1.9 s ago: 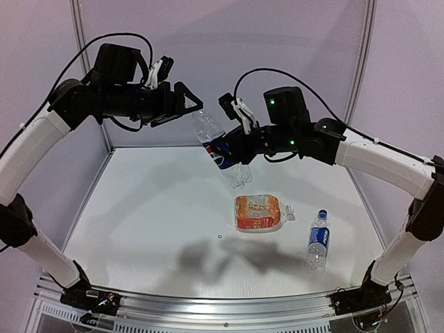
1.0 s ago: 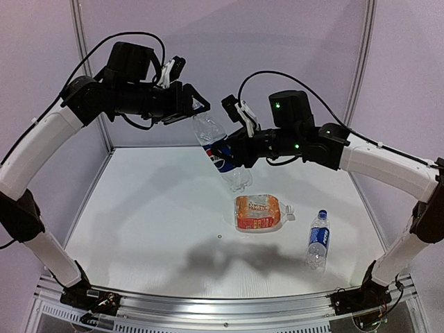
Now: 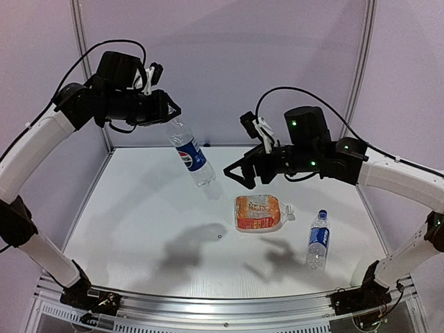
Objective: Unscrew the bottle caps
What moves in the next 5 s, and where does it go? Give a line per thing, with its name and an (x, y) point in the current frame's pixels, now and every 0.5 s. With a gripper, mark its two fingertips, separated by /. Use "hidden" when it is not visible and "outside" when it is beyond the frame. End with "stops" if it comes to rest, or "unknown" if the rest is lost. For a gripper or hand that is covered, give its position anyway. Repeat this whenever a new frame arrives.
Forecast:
clear Pepsi bottle: (191, 151) (162, 154) (141, 160) (140, 170) stops
left gripper: (181, 111)/(174, 114) (159, 121)/(151, 123) (143, 131)/(135, 133) (145, 142)/(134, 143) (144, 141)/(125, 143) (142, 133)/(118, 136) (138, 122)/(114, 124) (145, 117)/(120, 120) (162, 121)/(136, 123) (164, 121)/(140, 123) (167, 122)/(144, 124)
right gripper: (224, 171)/(244, 155) (236, 178)/(258, 163) (246, 184)/(268, 168) (246, 187)/(268, 170) (246, 187)/(268, 170) (258, 190)/(271, 174) (286, 196)/(278, 182) (301, 203)/(285, 189) (299, 211)/(288, 195) (293, 216)/(285, 204) (289, 210)/(285, 201)

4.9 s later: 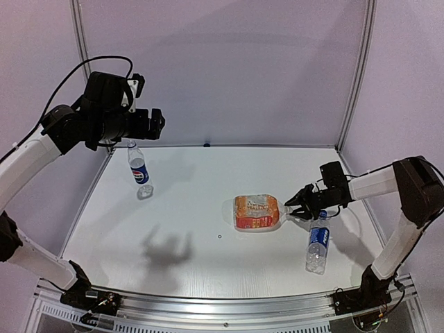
large orange-label bottle: (259, 212) (258, 199) (254, 181) (242, 181) (237, 176) (235, 175) (234, 167) (229, 126) (237, 95) (250, 95) (254, 99)
white bottle cap: (289, 210) (290, 192) (285, 165) (272, 151) (270, 141) (268, 139) (264, 129) (247, 81) (245, 43) (256, 42) (258, 48)
left gripper: (164, 121)/(140, 123) (179, 125)/(158, 126) (200, 120)/(185, 122) (226, 144)/(215, 141) (236, 149)/(225, 144) (239, 154)/(229, 146) (239, 150)/(231, 143) (227, 107)/(218, 108) (228, 75)/(219, 80) (241, 75)/(231, 81) (247, 82)/(233, 90)
right gripper: (289, 214)/(284, 205) (289, 195)/(285, 187) (283, 166)/(281, 161) (269, 151)/(268, 147) (266, 144)/(265, 140) (264, 143)/(263, 139) (263, 138)/(262, 134) (272, 122)/(273, 118) (265, 108)/(273, 104) (263, 103)/(269, 114) (253, 106)/(260, 112)

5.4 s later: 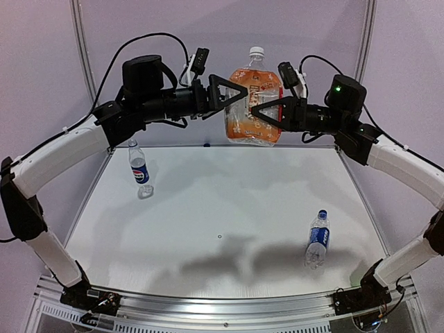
large orange-label bottle: (254, 102) (249, 125) (236, 148) (226, 157) (225, 156) (225, 156) (225, 156) (223, 156) (215, 153) (213, 158) (215, 161)
white bottle cap: (257, 51) (244, 74) (224, 97) (211, 106) (211, 105) (211, 107) (211, 106) (209, 105) (198, 108) (193, 118) (194, 123)
left gripper: (248, 92)/(226, 101) (216, 90)/(199, 100) (205, 91)/(195, 100) (214, 93)/(209, 100) (221, 93)/(217, 100) (223, 98)/(219, 104) (221, 97)/(217, 102) (219, 97)/(214, 101) (208, 101)/(201, 106) (203, 111)/(190, 119) (196, 115)/(177, 126)
right gripper: (251, 110)/(258, 115) (247, 135)/(253, 134) (234, 159)/(241, 153) (225, 168)/(232, 160) (224, 167)/(231, 159) (224, 166)/(231, 159) (224, 166)/(231, 159) (222, 166)/(229, 158) (212, 163)/(223, 153) (209, 168)/(224, 156) (211, 171)/(227, 157)

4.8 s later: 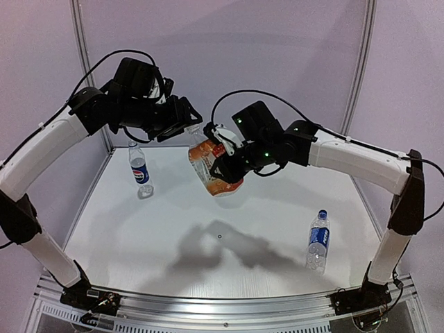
large orange-label bottle: (214, 163) (216, 157) (208, 157) (203, 158) (202, 156) (203, 151) (213, 156) (214, 153) (211, 154) (208, 154) (206, 153)
white bottle cap: (192, 126) (197, 117) (189, 111) (184, 110) (183, 109) (182, 108) (190, 114) (203, 179) hidden hidden hidden
left gripper: (202, 119)/(185, 130) (183, 106)/(162, 117) (191, 100)/(178, 109) (198, 98)/(191, 104) (197, 101)/(190, 106) (196, 102)/(184, 109) (205, 106)/(184, 118) (176, 99)/(154, 113) (189, 99)/(174, 109) (202, 101)/(194, 107) (200, 103)/(195, 108)
right gripper: (210, 173)/(226, 159) (213, 167)/(228, 153) (204, 168)/(218, 156) (200, 170)/(212, 159) (199, 166)/(211, 155) (200, 162)/(215, 149) (208, 165)/(225, 151) (209, 162)/(225, 149) (207, 164)/(221, 152) (204, 164)/(216, 153) (203, 164)/(216, 152)

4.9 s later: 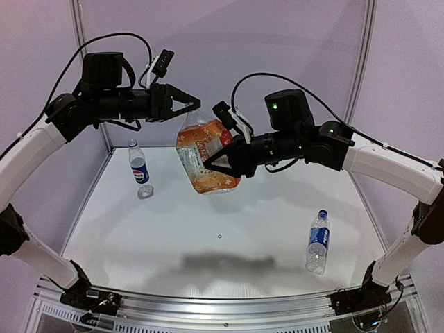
large orange-label bottle: (207, 153) (199, 155) (186, 161) (163, 171) (162, 177) (165, 184) (167, 187) stops
left gripper: (201, 103)/(196, 108) (196, 108)/(190, 112) (185, 119)/(178, 123) (164, 141)/(156, 143) (167, 151)/(159, 153) (169, 160)/(158, 162) (173, 167)/(154, 169) (181, 168)/(150, 170) (169, 147)/(139, 149) (154, 118)/(126, 121) (149, 99)/(123, 104)
right gripper: (203, 164)/(216, 153) (202, 165)/(218, 150) (211, 168)/(232, 152) (238, 171)/(262, 158) (252, 176)/(278, 163) (257, 178)/(283, 165) (260, 178)/(285, 165) (265, 175)/(289, 164) (289, 178)/(310, 172) (305, 209)/(331, 216) (309, 229)/(332, 239)

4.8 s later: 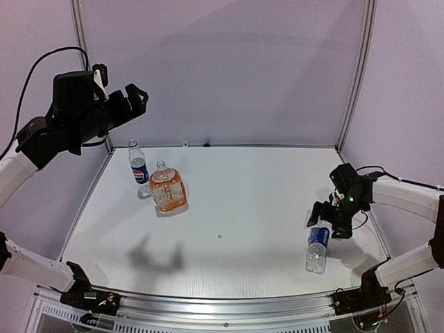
blue-capped water bottle: (318, 242) (321, 242) (303, 223) (249, 174) (214, 151) (201, 149) (200, 152) (198, 154) (198, 154) stops
left gripper: (147, 96)/(121, 101) (152, 103)/(128, 109) (158, 106)/(138, 114) (166, 105)/(155, 115) (173, 102)/(167, 113) (179, 99)/(175, 108) (186, 100)/(182, 108) (188, 102)/(186, 109) (189, 104)/(187, 111) (188, 106)/(185, 112) (187, 106)/(184, 112)
right gripper: (307, 225)/(332, 237) (312, 236)/(332, 243) (294, 226)/(310, 227) (240, 182)/(252, 177) (205, 162)/(215, 154) (191, 162)/(201, 153) (190, 165)/(200, 156) (188, 165)/(198, 157) stops

